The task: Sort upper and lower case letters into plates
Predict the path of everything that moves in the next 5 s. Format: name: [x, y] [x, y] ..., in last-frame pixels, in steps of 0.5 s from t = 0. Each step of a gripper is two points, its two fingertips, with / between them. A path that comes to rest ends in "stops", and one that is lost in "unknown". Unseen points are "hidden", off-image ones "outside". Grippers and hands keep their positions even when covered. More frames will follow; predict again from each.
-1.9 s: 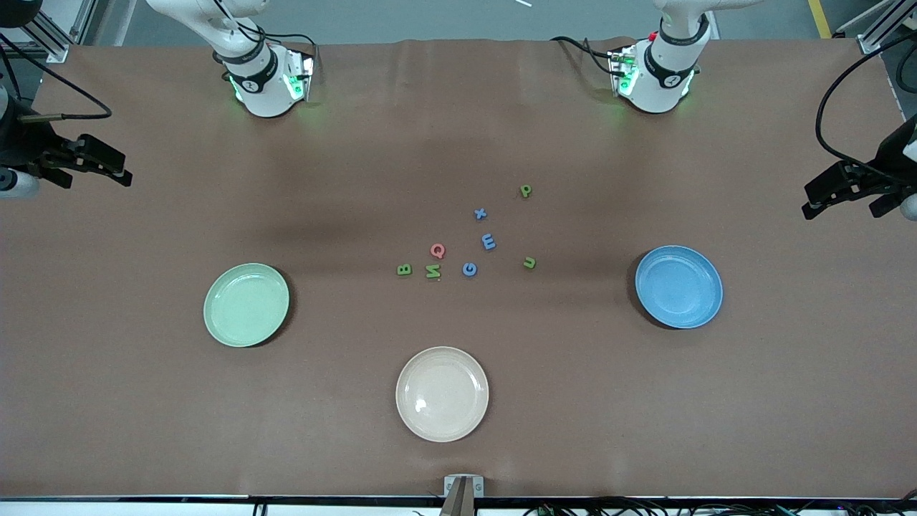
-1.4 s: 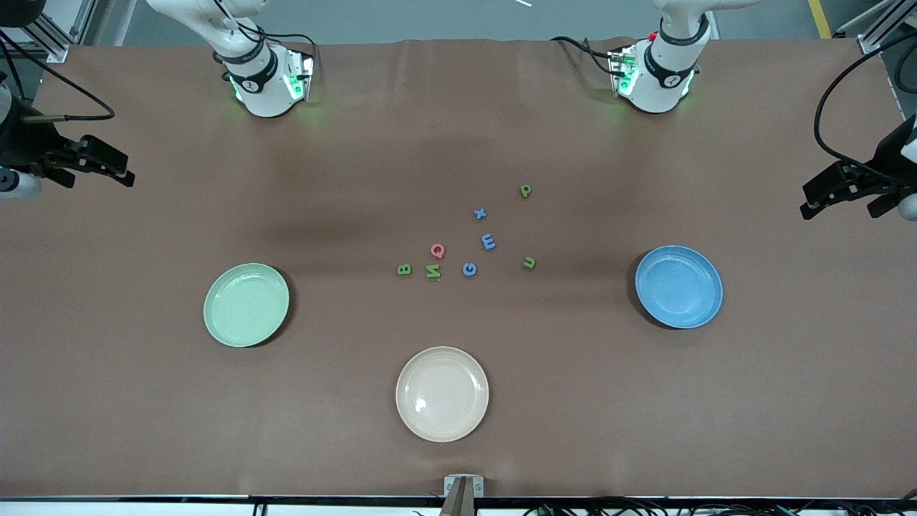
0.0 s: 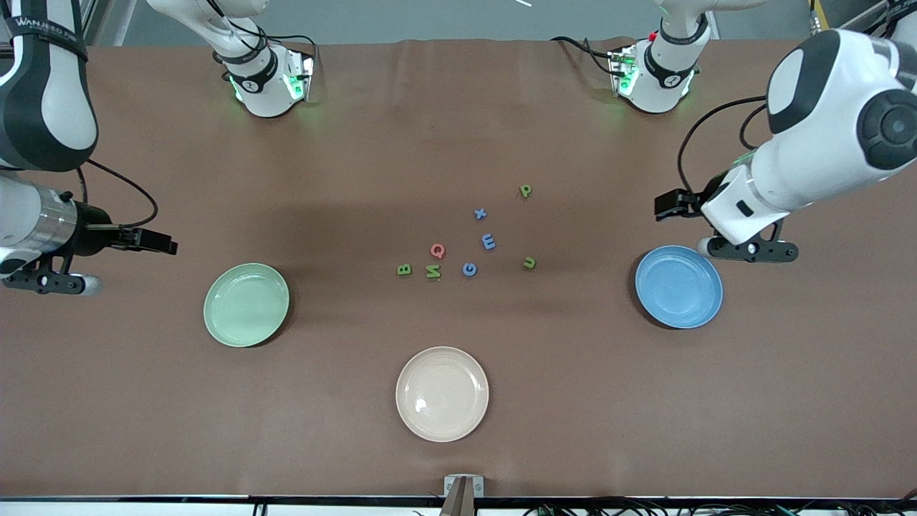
green letter B: [404, 269] [404, 269] [404, 269] [404, 269] [404, 269] [404, 269] [404, 269] [391, 282] [315, 292] [266, 294] [246, 291]
robot's left gripper: [657, 217]/[706, 220] [539, 215]/[581, 203] [493, 231]/[527, 212] [473, 240]/[504, 222] [473, 243]/[502, 229] [474, 244]/[497, 233] [473, 243]/[496, 234] [477, 243]/[488, 238] [478, 242]/[487, 239] [491, 245]/[501, 242] [542, 246]/[553, 244]
robot's right gripper: [131, 245]/[176, 250] [231, 253]/[265, 277] [320, 253]/[344, 283] [364, 259]/[381, 289] [383, 257]/[398, 287] [394, 253]/[407, 279] [401, 256]/[410, 274] [392, 270]/[397, 279] [310, 288]/[318, 297] [250, 284]/[258, 291] [240, 285]/[249, 292]

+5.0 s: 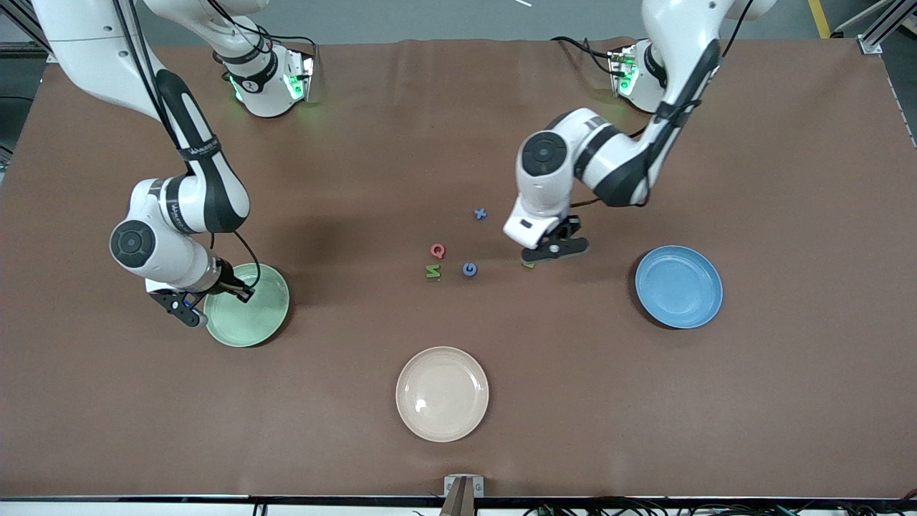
green letter N: [433, 271] [433, 271] [433, 271] [433, 271] [433, 271] [433, 271] [433, 271] [433, 271] [433, 271] [366, 288] [296, 302]
robot's left gripper: [541, 246]/[552, 244] [611, 255]/[622, 254] [639, 261]/[650, 262] [652, 267]/[663, 268] [660, 272]/[671, 273] [655, 273]/[668, 274] [627, 267]/[665, 269] [566, 248]/[604, 244] [504, 231]/[540, 223] [479, 220]/[514, 211] [467, 219]/[501, 210]
robot's right gripper: [240, 286]/[249, 292] [247, 285]/[255, 291] [237, 278]/[264, 295] [286, 273]/[314, 297] [353, 260]/[379, 286] [403, 268]/[424, 296] [416, 267]/[433, 292] [425, 262]/[441, 285] [431, 270]/[438, 280] [385, 281]/[393, 291] [289, 294]/[300, 303]

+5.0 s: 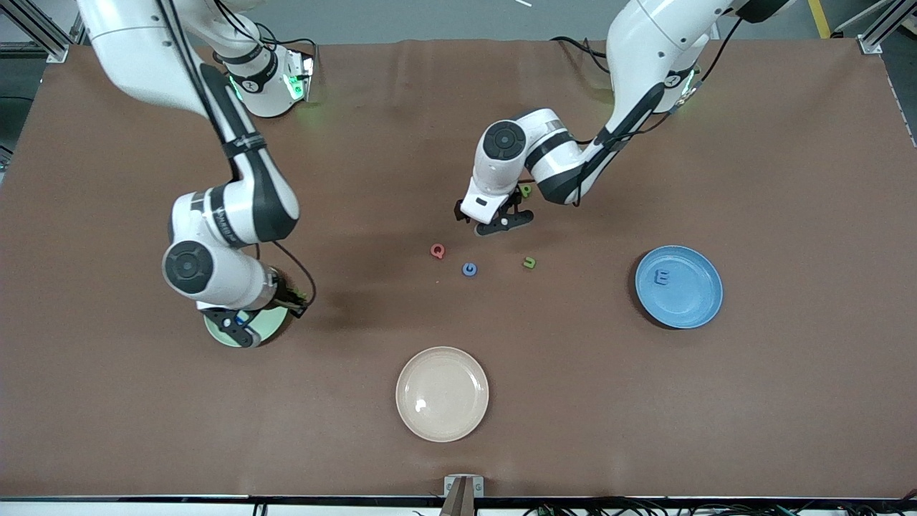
green letter N: [297, 302] [285, 302] [273, 301] stops
robot's left gripper: [467, 219]/[501, 210] [467, 217]/[500, 206] [461, 212]/[493, 202] [469, 213]/[486, 207] [473, 212]/[484, 208] [474, 212]/[484, 209] [492, 219]/[502, 216] [522, 225]/[533, 222] [569, 228]/[581, 225] [612, 236]/[624, 235] [639, 253]/[651, 252]
robot's right gripper: [290, 294]/[301, 302] [268, 301]/[279, 307] [263, 298]/[273, 305] [253, 295]/[267, 305] [271, 287]/[299, 308] [363, 264]/[388, 290] [404, 247]/[425, 276] [419, 240]/[439, 267] [427, 238]/[444, 260] [430, 243]/[442, 257] [420, 252]/[430, 264]

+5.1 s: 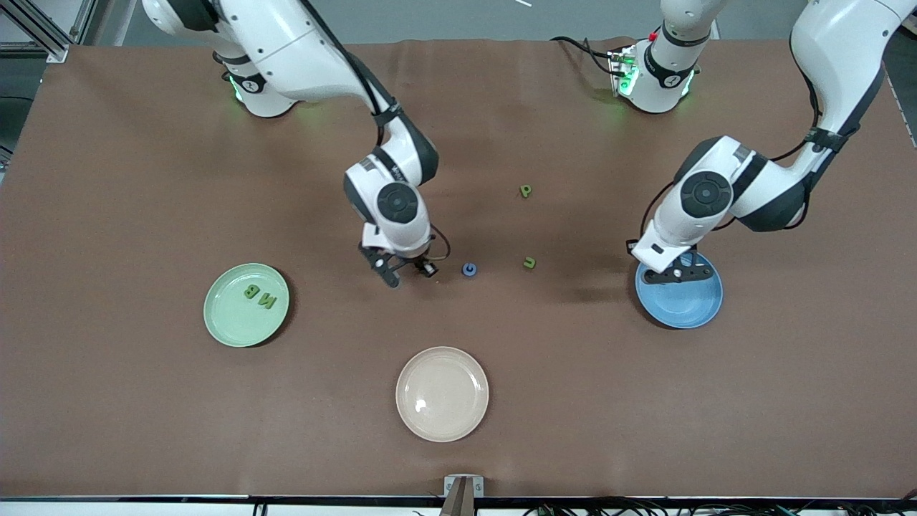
robot's left gripper: [644, 256]/[655, 255] [675, 274]/[687, 273] [676, 280]/[687, 279] [668, 282]/[692, 280] [614, 265]/[653, 264] [523, 238]/[563, 246] [503, 240]/[539, 250] [506, 250]/[541, 262] [512, 253]/[542, 263] [515, 255]/[539, 263] [520, 258]/[534, 262]
robot's right gripper: [413, 256]/[423, 267] [315, 281]/[329, 291] [230, 293]/[245, 300] [219, 289]/[234, 294] [223, 288]/[238, 293] [211, 290]/[240, 300] [247, 285]/[279, 302] [330, 266]/[359, 290] [401, 266]/[424, 295] [442, 260]/[463, 288] [451, 254]/[471, 280]

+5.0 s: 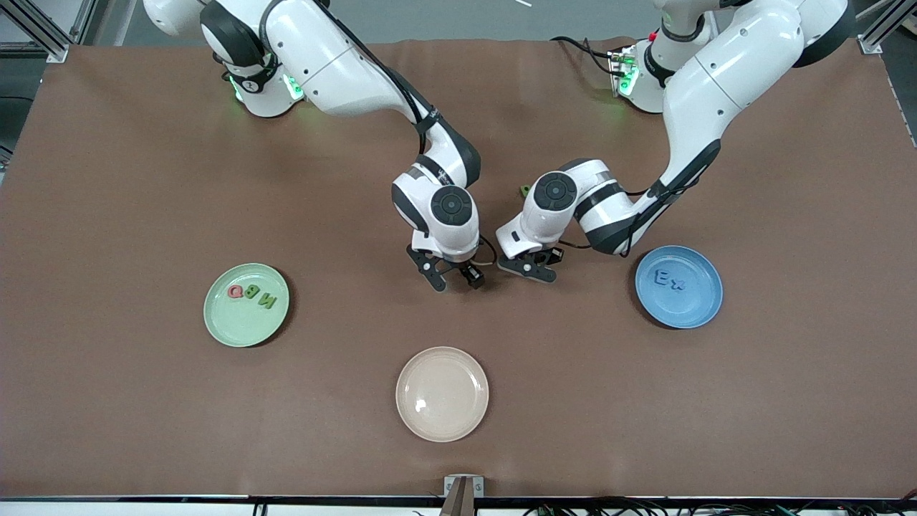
blue letter G: [470, 269] [470, 269] [470, 269] [468, 272] [436, 290] [365, 318] [286, 318] [259, 313] [248, 312] stops
robot's left gripper: [520, 258]/[534, 262] [523, 260]/[532, 264] [537, 266]/[547, 269] [626, 276]/[637, 282] [693, 286]/[703, 292] [696, 289]/[707, 295] [696, 290]/[706, 296] [692, 288]/[711, 300] [667, 272]/[704, 291] [614, 228]/[657, 231] [565, 216]/[605, 207]
robot's right gripper: [451, 254]/[472, 280] [455, 261]/[470, 279] [461, 261]/[474, 276] [466, 262]/[474, 272] [438, 282]/[447, 293] [361, 305]/[372, 315] [275, 308]/[287, 315] [250, 306]/[262, 312] [241, 307]/[253, 311] [237, 308]/[251, 313] [223, 306]/[257, 318]

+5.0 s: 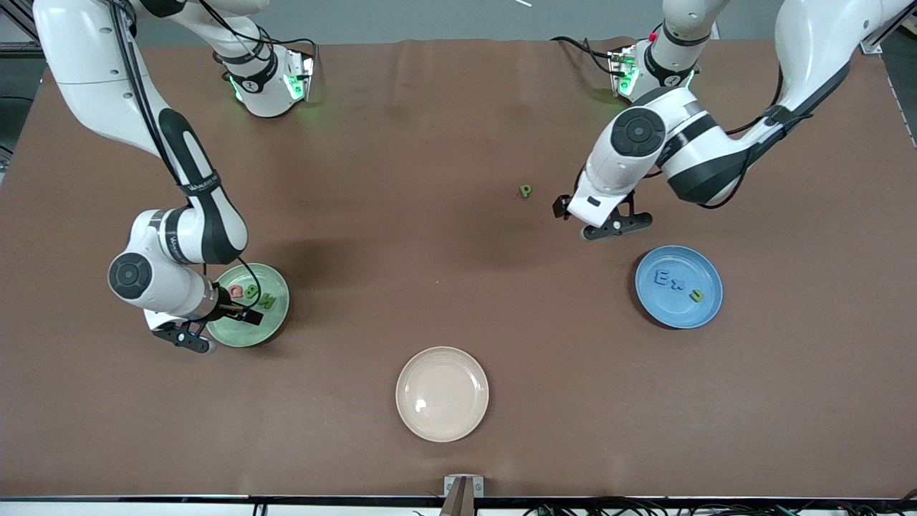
robot's left gripper: [566, 216]/[605, 207] [527, 212]/[560, 194] [522, 208]/[552, 189] [512, 198]/[541, 180] [516, 198]/[544, 182] [515, 197]/[539, 184] [519, 197]/[535, 189] [515, 196]/[535, 186] [516, 195]/[530, 188] [517, 195]/[526, 190] [522, 205]/[531, 202]
robot's right gripper: [223, 307]/[257, 318] [193, 303]/[232, 311] [139, 277]/[185, 281] [103, 271]/[153, 275] [76, 272]/[129, 276] [79, 272]/[132, 276] [82, 266]/[134, 270] [90, 249]/[143, 251] [89, 230]/[142, 232] [60, 203]/[114, 206] [61, 177]/[118, 178]

